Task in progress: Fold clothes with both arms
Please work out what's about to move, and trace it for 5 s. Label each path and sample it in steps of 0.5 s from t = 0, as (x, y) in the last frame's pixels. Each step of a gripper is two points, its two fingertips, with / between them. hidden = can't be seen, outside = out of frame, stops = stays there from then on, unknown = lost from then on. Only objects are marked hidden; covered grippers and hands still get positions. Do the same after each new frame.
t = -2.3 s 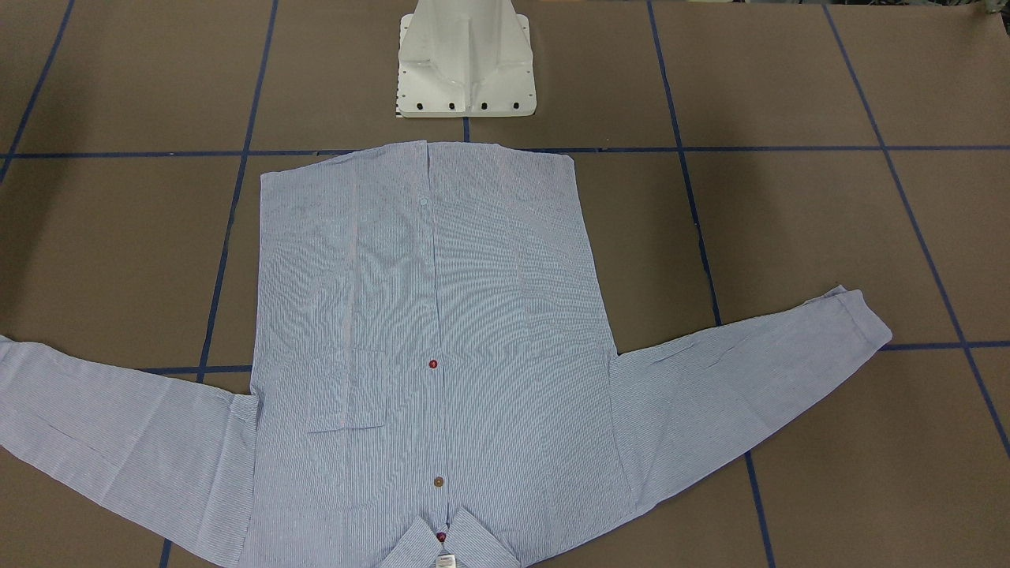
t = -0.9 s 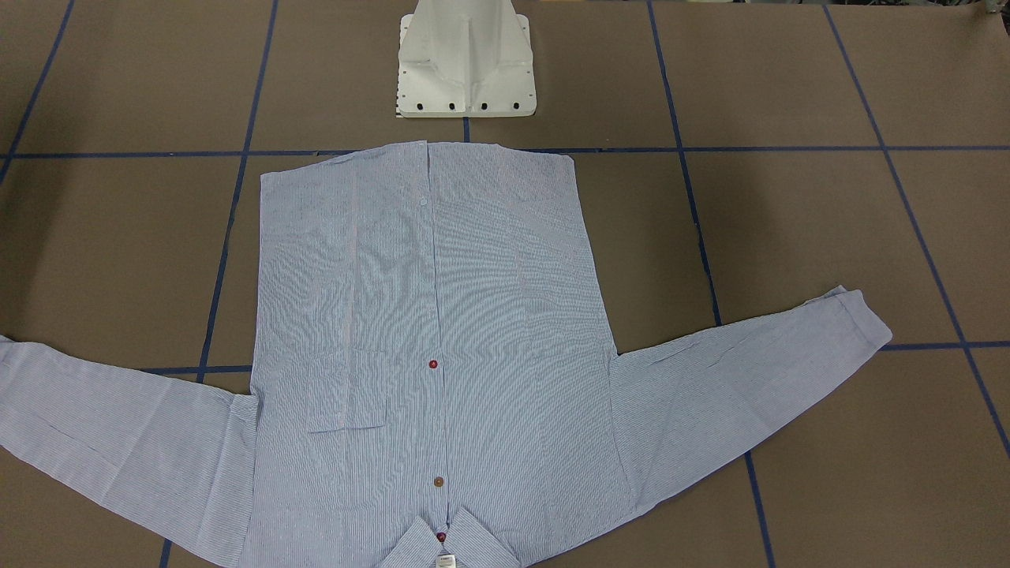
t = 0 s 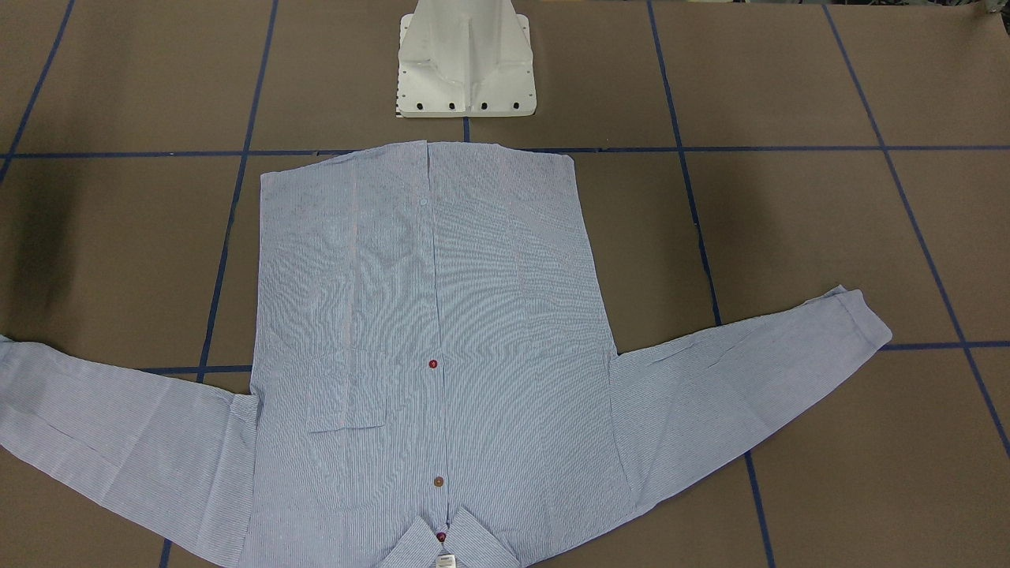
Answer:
robot's right gripper: outside (29, 345)/outside (41, 351)/outside (32, 348)/outside (24, 352)/outside (6, 358)/outside (7, 356)/outside (18, 355)/outside stops

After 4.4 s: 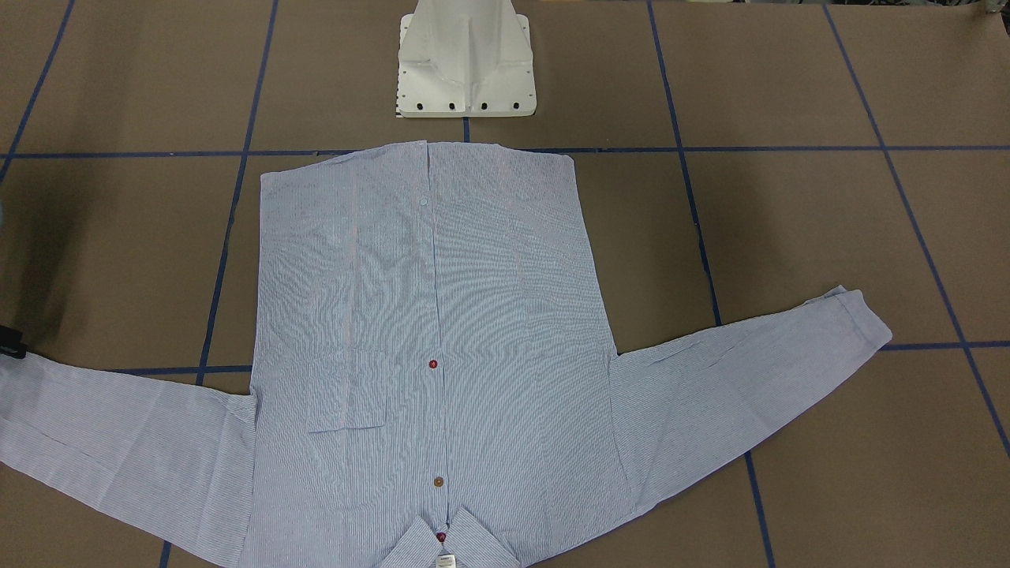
light blue striped shirt: (432, 374) (431, 374) (428, 372) (428, 372) (433, 372) (446, 370) (463, 367) (470, 366) stops
robot's right gripper: (22, 353)/outside (20, 358)/outside (6, 360)/outside (9, 366)/(3, 366) (26, 351)/(20, 353) (126, 336)/(119, 341) (261, 347)/(254, 352) (344, 375)/(338, 379) (424, 383)/(419, 387) (466, 379)/(461, 382) (486, 375)/(480, 379)

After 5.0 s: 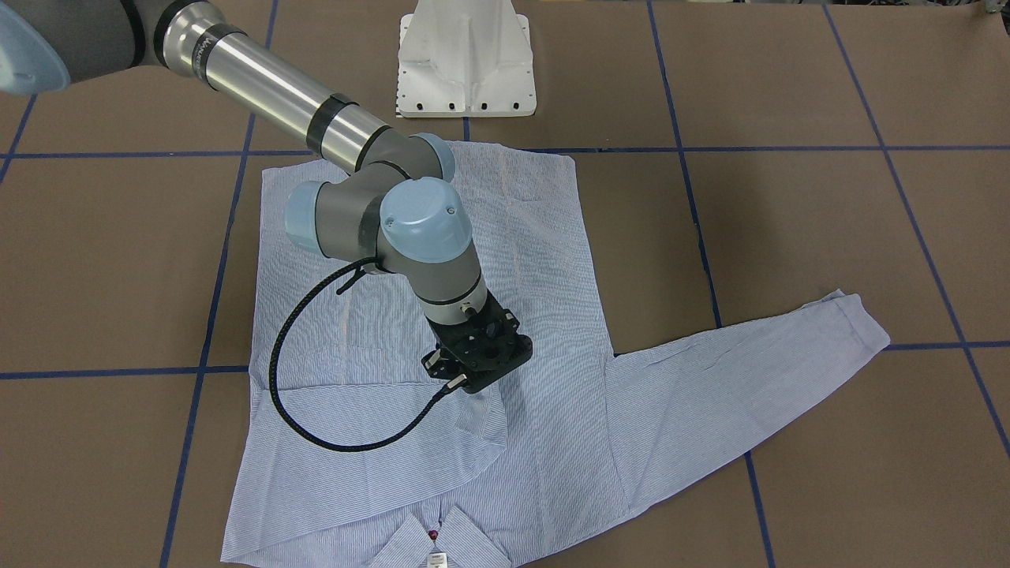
robot's left gripper: outside outside outside outside outside outside outside outside outside outside outside/(967, 311)
robot's right gripper: (487, 374)/(481, 378) (528, 354)/(496, 371) (513, 368)/(459, 394) (510, 395)/(454, 413) (506, 402)/(450, 412) (512, 398)/(456, 408) (524, 391)/(468, 403) (554, 381)/(497, 395) (618, 340)/(561, 359) (649, 299)/(588, 319) (594, 265)/(527, 274)

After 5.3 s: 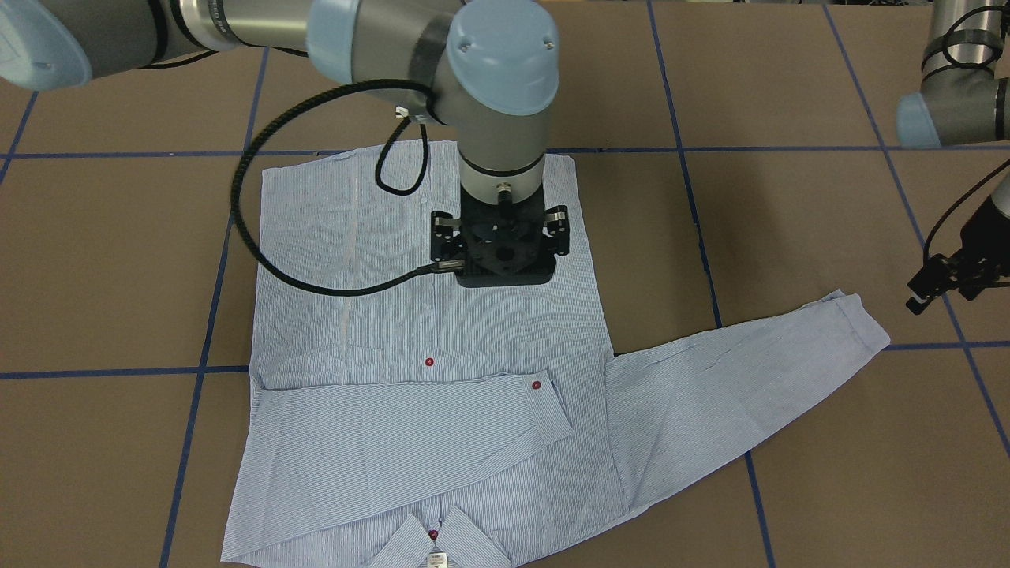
light blue striped shirt: (472, 366) (472, 366) (472, 366) (473, 366) (474, 366) (476, 366) (478, 365) (485, 363) (475, 361) (461, 358) (447, 355)
robot's left gripper: (963, 298)/(913, 310) (894, 290)/(853, 307) (883, 299)/(850, 313) (871, 302)/(838, 314) (865, 303)/(838, 314) (849, 310)/(847, 310) (841, 306)/(840, 306) (876, 301)/(875, 302) (833, 298)/(832, 298) (749, 249)/(748, 249) (651, 259)/(650, 259)
robot's right gripper: (534, 267)/(462, 271) (418, 253)/(344, 259) (401, 250)/(327, 257) (400, 251)/(327, 258) (400, 251)/(327, 258) (399, 253)/(325, 259) (395, 254)/(321, 260) (350, 247)/(276, 253) (272, 230)/(197, 235) (197, 222)/(121, 231) (172, 222)/(96, 231)

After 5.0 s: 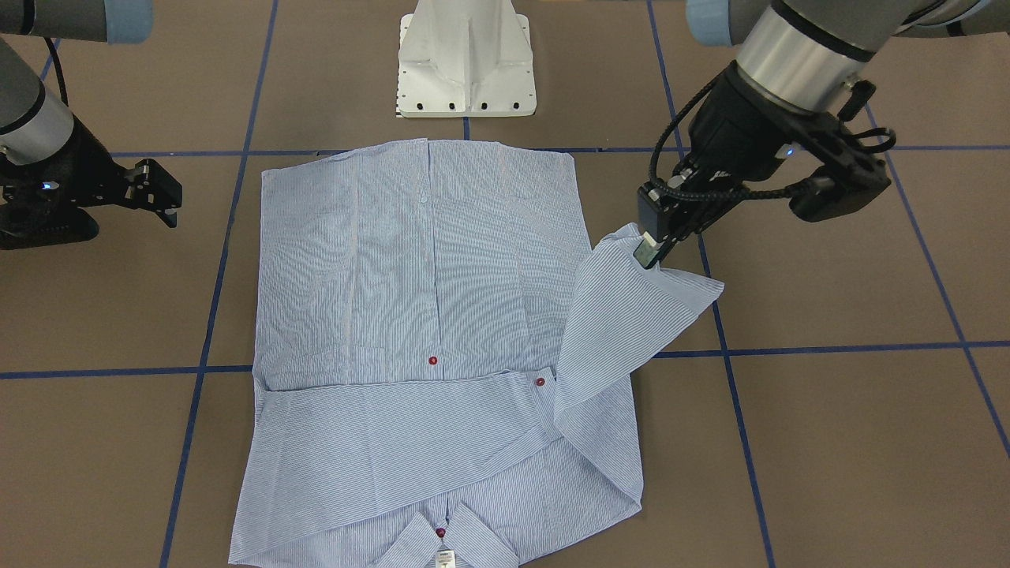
robot's left gripper: (649, 261)/(648, 261) (633, 280)/(632, 280) (626, 285)/(626, 286) (579, 334)/(579, 335) (532, 342)/(531, 342) (475, 349)/(475, 350) (454, 358)/(453, 358) (438, 353)/(437, 353) (421, 354)/(420, 354) (383, 338)/(381, 338) (376, 338)/(375, 337)

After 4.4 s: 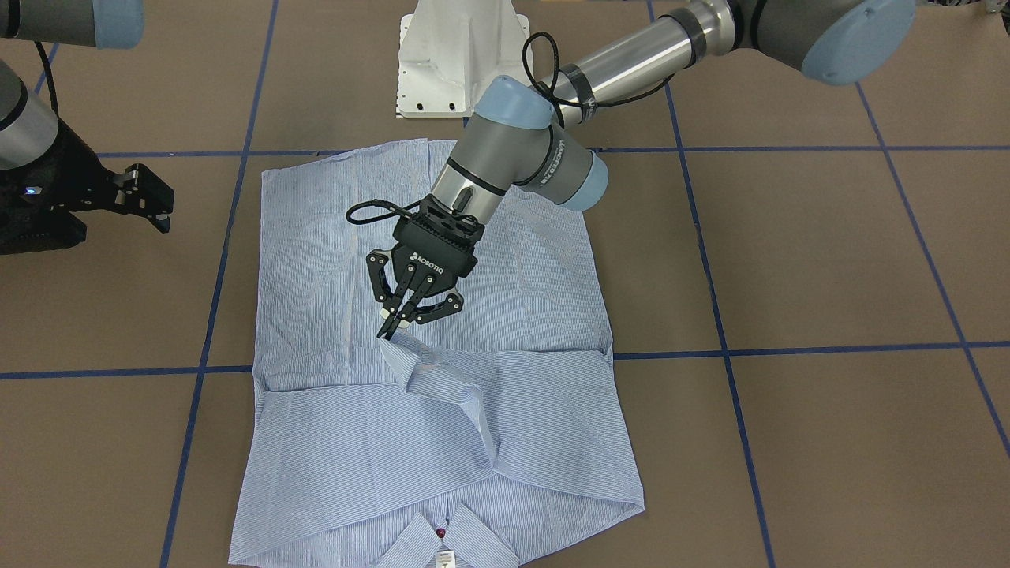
robot's left gripper: (383, 339)/(382, 339) (377, 338)/(376, 337) (365, 328)/(364, 327) (357, 338)/(356, 337) (367, 349)/(340, 328) (384, 350)/(332, 312) (436, 340)/(383, 304) (558, 307)/(504, 273) (657, 249)/(600, 227) (648, 206)/(596, 197) (628, 193)/(579, 188)
robot's right gripper: (165, 227)/(88, 235) (160, 226)/(83, 234) (159, 224)/(82, 232) (157, 221)/(80, 229) (154, 220)/(78, 228) (154, 217)/(78, 226) (160, 187)/(83, 198) (196, 163)/(125, 174) (233, 171)/(171, 182) (240, 164)/(181, 176) (265, 166)/(211, 175)

